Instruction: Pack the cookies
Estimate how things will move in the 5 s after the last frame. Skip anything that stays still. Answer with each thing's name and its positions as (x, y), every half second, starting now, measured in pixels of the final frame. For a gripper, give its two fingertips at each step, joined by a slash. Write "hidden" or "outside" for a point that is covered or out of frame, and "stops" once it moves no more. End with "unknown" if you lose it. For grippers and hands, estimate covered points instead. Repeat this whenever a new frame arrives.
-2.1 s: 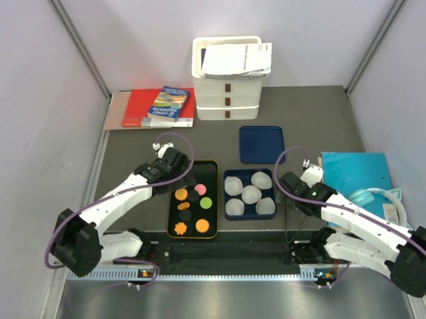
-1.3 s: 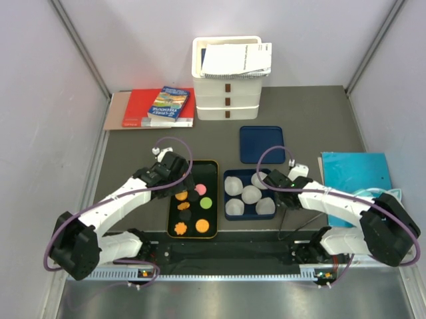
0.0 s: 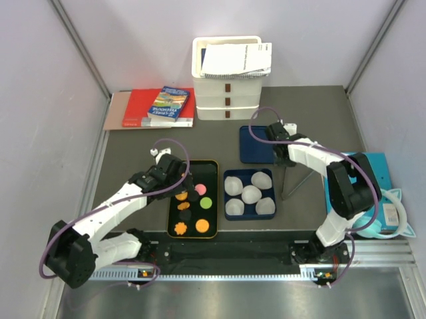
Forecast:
metal tongs: (292, 179) (292, 179) (292, 179) (292, 179) (294, 175) (295, 171) (295, 167) (290, 164) (265, 169) (235, 179) (217, 197)
robot's left gripper: (171, 193)/(192, 186) (172, 194)/(193, 187) (174, 195)/(195, 189) (175, 196)/(196, 190) (174, 197)/(195, 191) (174, 197)/(195, 191) (174, 197)/(195, 191) (174, 197)/(195, 191) (169, 193)/(190, 186) (164, 192)/(185, 184) (159, 192)/(180, 183)
robot's right gripper: (284, 164)/(289, 164) (280, 160)/(303, 165) (285, 180)/(307, 189) (285, 180)/(306, 190) (284, 175)/(303, 183) (290, 176)/(302, 181) (290, 169)/(305, 174) (289, 172)/(298, 174) (265, 177)/(269, 176) (244, 184)/(246, 182) (229, 206)/(231, 203)

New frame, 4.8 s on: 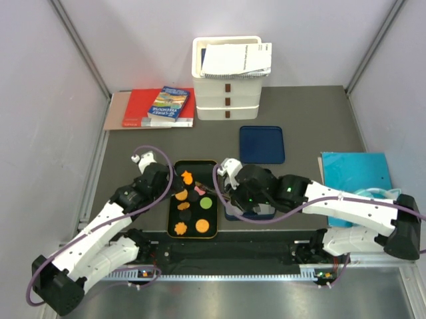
metal tongs: (218, 194) (213, 203) (213, 206) (208, 203) (213, 198) (235, 189) (241, 187) (228, 190) (216, 202) stops
robot's right gripper: (232, 201)/(235, 198) (225, 210)/(231, 201) (225, 211)/(231, 203) (222, 211)/(226, 203) (225, 207)/(228, 201) (238, 192)/(241, 189) (255, 196)/(258, 194) (242, 202)/(249, 194) (227, 211)/(234, 201) (224, 214)/(229, 206) (225, 210)/(229, 204)

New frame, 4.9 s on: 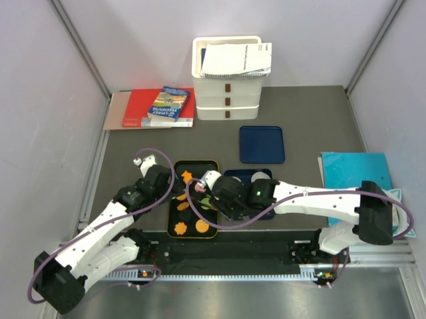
metal tongs: (213, 206) (225, 192) (251, 186) (268, 184) (272, 187) (272, 191) (268, 193) (236, 197) (223, 205) (210, 194) (203, 187)
black round cookie: (197, 197) (208, 178) (236, 170) (254, 167) (257, 172) hidden hidden hidden hidden hidden hidden
robot's left gripper: (160, 197)/(181, 188) (160, 197)/(181, 188) (163, 197)/(184, 188) (164, 197)/(185, 189) (166, 197)/(187, 189) (167, 197)/(187, 189) (167, 197)/(187, 188) (166, 197)/(187, 188) (165, 195)/(185, 187) (163, 196)/(184, 187) (152, 195)/(172, 183)
robot's right gripper: (224, 212)/(228, 206) (239, 198)/(244, 192) (264, 198)/(270, 194) (275, 189)/(282, 187) (276, 194)/(282, 192) (278, 201)/(285, 199) (275, 200)/(286, 196) (236, 203)/(245, 196) (227, 211)/(234, 202) (216, 202)/(224, 193) (206, 191)/(214, 183)

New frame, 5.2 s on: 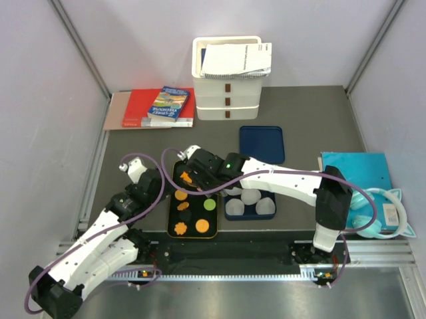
metal tongs: (202, 187) (206, 181) (236, 180) (252, 193) (240, 198) (209, 205) (202, 211) (201, 212) (202, 212) (216, 201) (244, 194)
orange fish-shaped cookie: (186, 177) (189, 170) (218, 164) (237, 178) (234, 181) (234, 181) (234, 181) (234, 181) (234, 181) (234, 181) hidden
orange leaf-shaped cookie: (183, 206) (183, 206) (183, 206) (183, 206) (183, 206) (183, 206) (183, 206) (183, 206) (185, 203) (199, 190) (227, 180)
robot's left gripper: (152, 196)/(172, 183) (152, 196)/(172, 184) (153, 197)/(173, 185) (157, 199)/(177, 188) (157, 199)/(177, 188) (147, 195)/(167, 182) (140, 200)/(158, 183) stops
robot's right gripper: (206, 189)/(212, 184) (211, 184)/(216, 179) (250, 188)/(255, 184) (258, 197)/(264, 194) (252, 197)/(262, 190) (215, 209)/(223, 199) (207, 217)/(213, 207) (206, 218)/(212, 209) (209, 216)/(213, 211) (221, 209)/(224, 205) (252, 198)/(256, 195)

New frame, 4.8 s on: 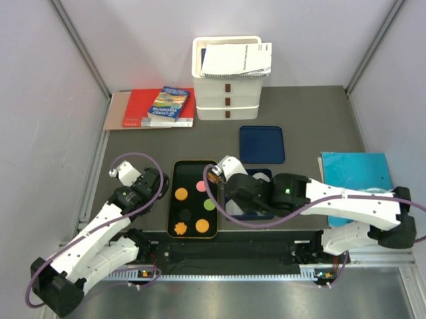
metal tongs: (232, 191) (259, 197) (265, 199) (261, 199) (254, 199) (219, 205) (201, 207) (196, 205) (198, 203) (201, 201) (226, 187)
orange leaf-shaped cookie: (213, 177) (243, 183) (252, 185) hidden hidden hidden hidden hidden hidden hidden hidden
orange round cookie: (181, 194) (181, 194) (181, 194) (181, 194) (181, 194) (181, 194) (181, 194) (181, 194) (181, 194) (185, 191) (209, 173)
robot's right gripper: (238, 199)/(242, 195) (269, 206)/(273, 203) (271, 208)/(275, 206) (268, 210)/(275, 205) (264, 207)/(272, 200) (218, 208)/(225, 200) (203, 213)/(208, 204) (202, 211)/(208, 203) (205, 208)/(211, 200) (207, 207)/(212, 201) (235, 193)/(241, 188)

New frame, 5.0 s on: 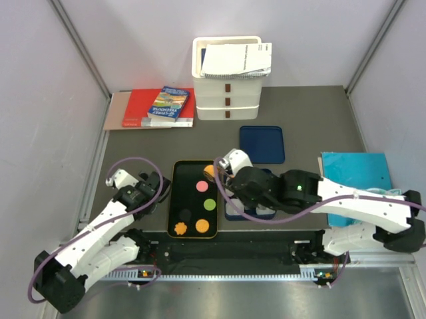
metal tongs: (228, 186) (261, 205) (256, 211) (252, 215) (247, 214) (228, 213) (221, 227) (217, 231) (217, 227) (218, 222) (240, 205)
orange round cookie: (210, 171) (245, 191) (240, 198) (236, 204) (234, 208) hidden hidden hidden hidden hidden (236, 209)
orange round cookie: (202, 226) (202, 226) (202, 226) (202, 226) (202, 226) (202, 226) (202, 226) (202, 225) (201, 218) (199, 211) (223, 192)
robot's left gripper: (138, 208)/(153, 189) (144, 206)/(160, 189) (146, 206)/(162, 189) (146, 205)/(162, 189) (146, 206)/(162, 189) (146, 206)/(162, 189) (144, 207)/(160, 191) stops
robot's right gripper: (239, 193)/(245, 188) (270, 210)/(275, 206) (266, 216)/(271, 211) (263, 220)/(268, 215) (258, 219)/(267, 211) (233, 222)/(240, 212) (227, 233)/(233, 223) (228, 237)/(233, 227) (228, 236)/(232, 229) (228, 225)/(232, 218) (254, 212)/(260, 206)

